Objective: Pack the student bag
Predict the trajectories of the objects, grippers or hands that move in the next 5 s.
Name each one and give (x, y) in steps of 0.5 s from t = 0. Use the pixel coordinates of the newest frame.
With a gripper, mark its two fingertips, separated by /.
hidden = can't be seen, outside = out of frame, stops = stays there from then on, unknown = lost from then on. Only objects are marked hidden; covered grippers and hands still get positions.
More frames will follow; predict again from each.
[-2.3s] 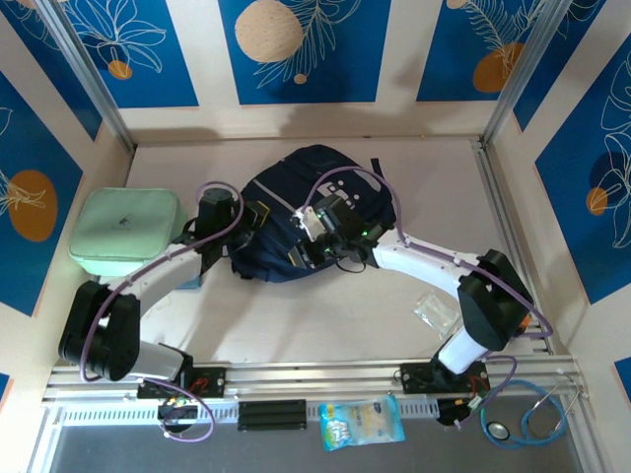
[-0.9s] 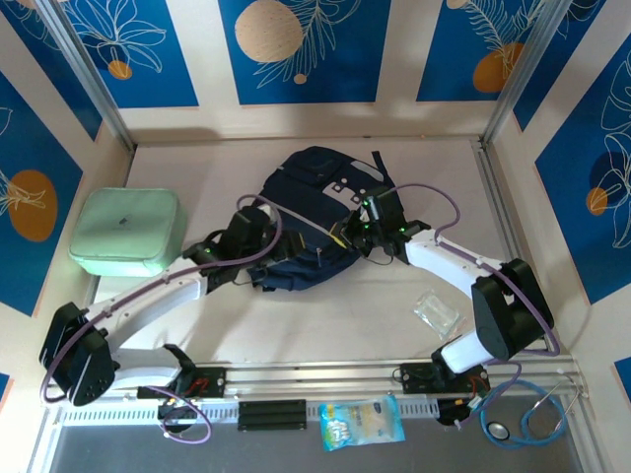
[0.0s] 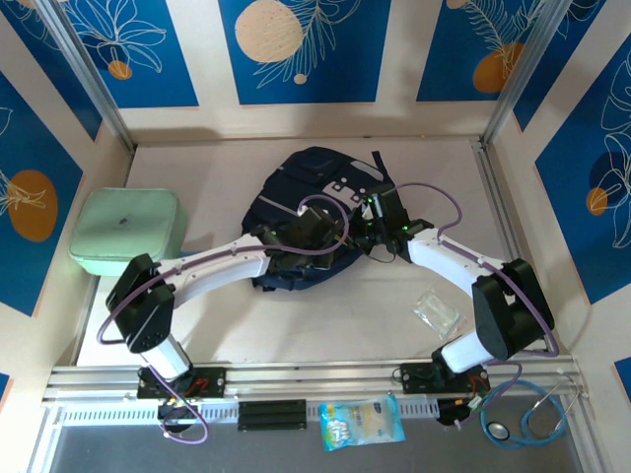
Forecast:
navy blue backpack: (315, 217) (317, 216) (327, 215) (337, 217) (341, 219) (343, 219) (345, 217) (330, 214) (321, 212) stops
robot's left gripper: (317, 254)/(324, 255) (313, 252)/(313, 252) (280, 236)/(280, 236) (321, 256)/(321, 256) (340, 261)/(340, 261) (327, 261)/(327, 261) (303, 240)/(303, 241) (285, 231)/(285, 231) (224, 243)/(251, 243) (196, 266)/(210, 266) (189, 278)/(200, 280)
robot's right gripper: (340, 222)/(341, 223) (345, 220)/(346, 221) (372, 213)/(372, 213) (401, 201)/(406, 216) (381, 223)/(384, 238) (379, 228)/(379, 230) (381, 223)/(381, 224) (360, 214)/(363, 218) (364, 205)/(379, 221) stops

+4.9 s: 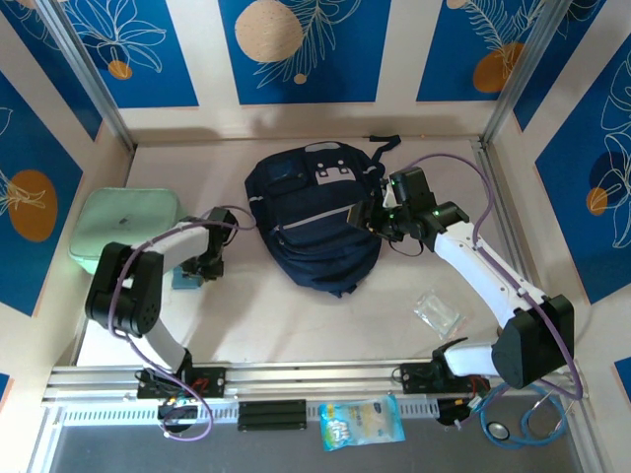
small teal wallet: (187, 270) (190, 268) (240, 252) (289, 235) (319, 227) (322, 229) (329, 232) (337, 229) (355, 226) (377, 223) (398, 220)
robot's left gripper: (189, 276)/(201, 277) (197, 275)/(198, 275) (258, 236)/(258, 236) (309, 230)/(312, 231) (318, 234)/(330, 238) (303, 226)/(318, 230) (312, 235)/(323, 237) (317, 240)/(325, 241) (303, 226)/(318, 237) (322, 234)/(326, 242) (324, 215)/(325, 215)
robot's right gripper: (362, 206)/(377, 221) (360, 206)/(375, 221) (338, 204)/(351, 220) (335, 198)/(344, 216) (346, 208)/(355, 224) (345, 219)/(352, 231) (343, 220)/(351, 234) (345, 226)/(347, 229) (393, 209)/(394, 211) (410, 210)/(410, 212) (409, 218)/(410, 219)

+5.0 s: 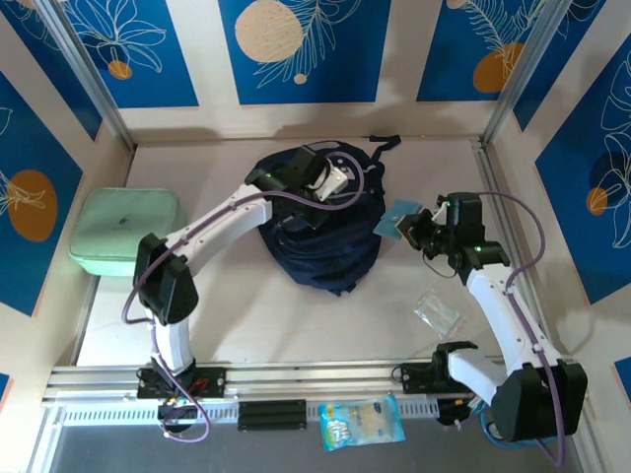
small teal wallet: (398, 220) (360, 221) (342, 207) hidden hidden hidden hidden hidden hidden hidden hidden
robot's left gripper: (324, 214)/(325, 215) (337, 205)/(338, 206) (336, 193)/(336, 193) (327, 199)/(341, 205) (277, 218)/(291, 216) (297, 217)/(298, 217) (301, 220)/(301, 220) stops
robot's right gripper: (409, 218)/(409, 220) (365, 219)/(366, 220) (352, 187)/(353, 199) (387, 211)/(391, 231) (372, 229)/(381, 248) (366, 217)/(376, 233) (383, 196)/(395, 212) (330, 232)/(344, 238) (320, 227)/(330, 233) (326, 230)/(328, 232) (358, 240)/(361, 242)

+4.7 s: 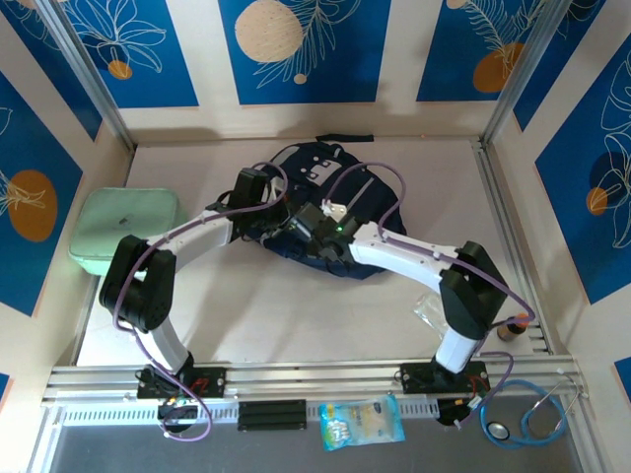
navy blue backpack: (326, 211) (324, 210) (313, 211) (301, 213) (290, 219) (286, 221) (288, 219) (296, 218) (308, 217) stops
robot's left gripper: (306, 219)/(306, 219) (305, 221)/(305, 221) (296, 220)/(296, 220) (247, 235)/(260, 226) (243, 252)/(252, 242) (248, 248)/(248, 247) (247, 243)/(247, 243) (255, 237)/(255, 237) (248, 230)/(270, 227) (175, 236)/(213, 230) (176, 235)/(212, 235)
robot's right gripper: (330, 233)/(332, 234) (362, 238)/(367, 241) (369, 229)/(369, 229) (310, 236)/(311, 236) (273, 244)/(273, 244) (300, 244)/(300, 244) (347, 224)/(347, 224) (352, 207)/(355, 207) (380, 194)/(401, 203) (434, 198)/(461, 220) (430, 213)/(457, 231)

